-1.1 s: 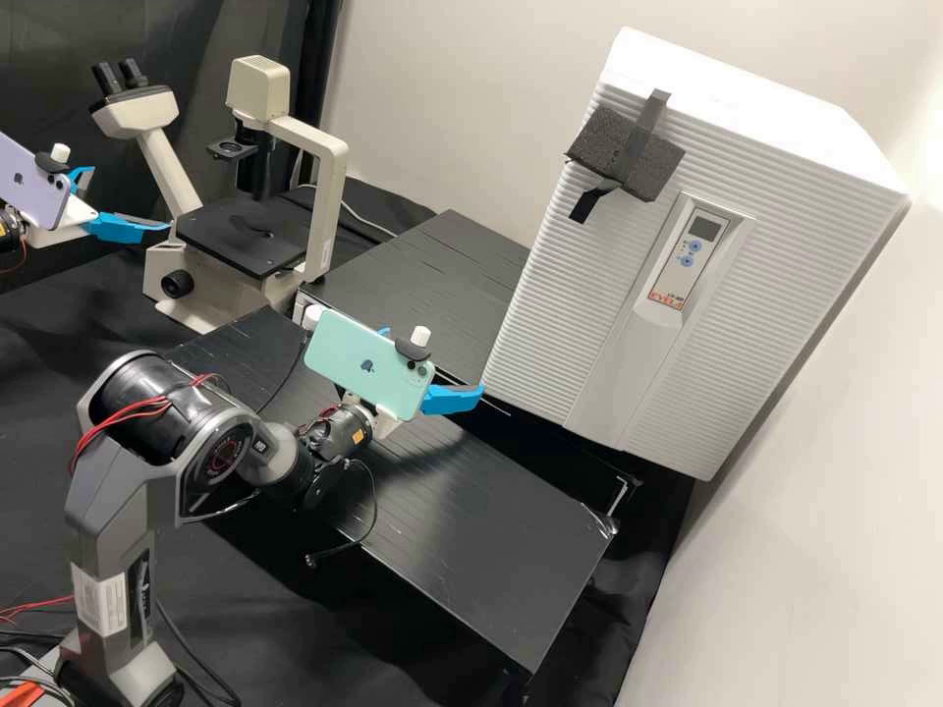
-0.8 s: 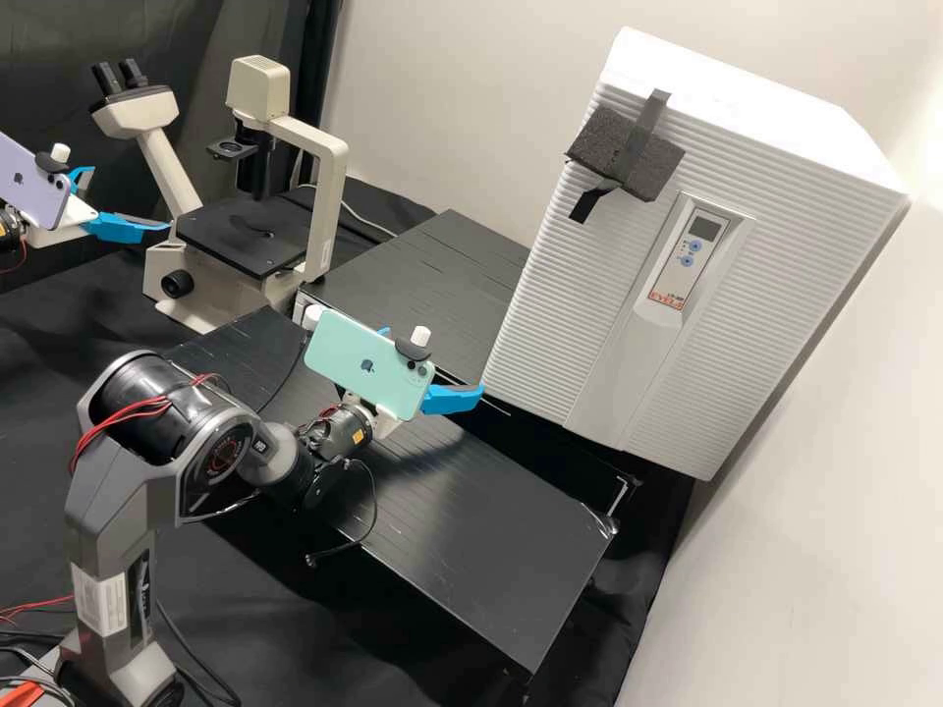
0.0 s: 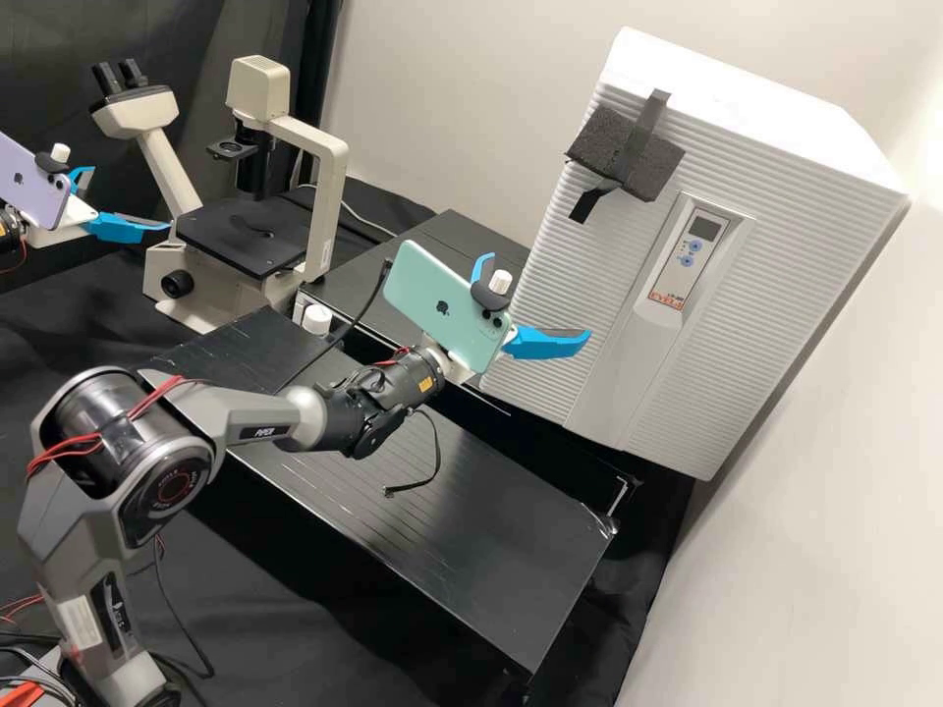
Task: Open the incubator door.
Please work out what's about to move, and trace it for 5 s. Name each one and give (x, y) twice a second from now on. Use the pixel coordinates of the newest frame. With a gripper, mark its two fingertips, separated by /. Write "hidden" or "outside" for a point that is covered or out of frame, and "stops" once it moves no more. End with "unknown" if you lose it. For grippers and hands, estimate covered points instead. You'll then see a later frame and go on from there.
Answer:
white ribbed incubator door: (678, 283) (678, 283) (678, 283) (678, 283) (678, 283) (678, 283) (678, 284) (680, 290) (687, 304) (704, 326) (717, 339)
robot's right gripper: (585, 337)/(491, 259) (613, 318)/(520, 238) (604, 303)/(547, 255) (607, 313)/(551, 264) (604, 309)/(547, 264) (601, 309)/(543, 264) (602, 307)/(543, 263) (607, 318)/(545, 273) (627, 384)/(524, 300) (637, 477)/(560, 336) (614, 486)/(547, 338)

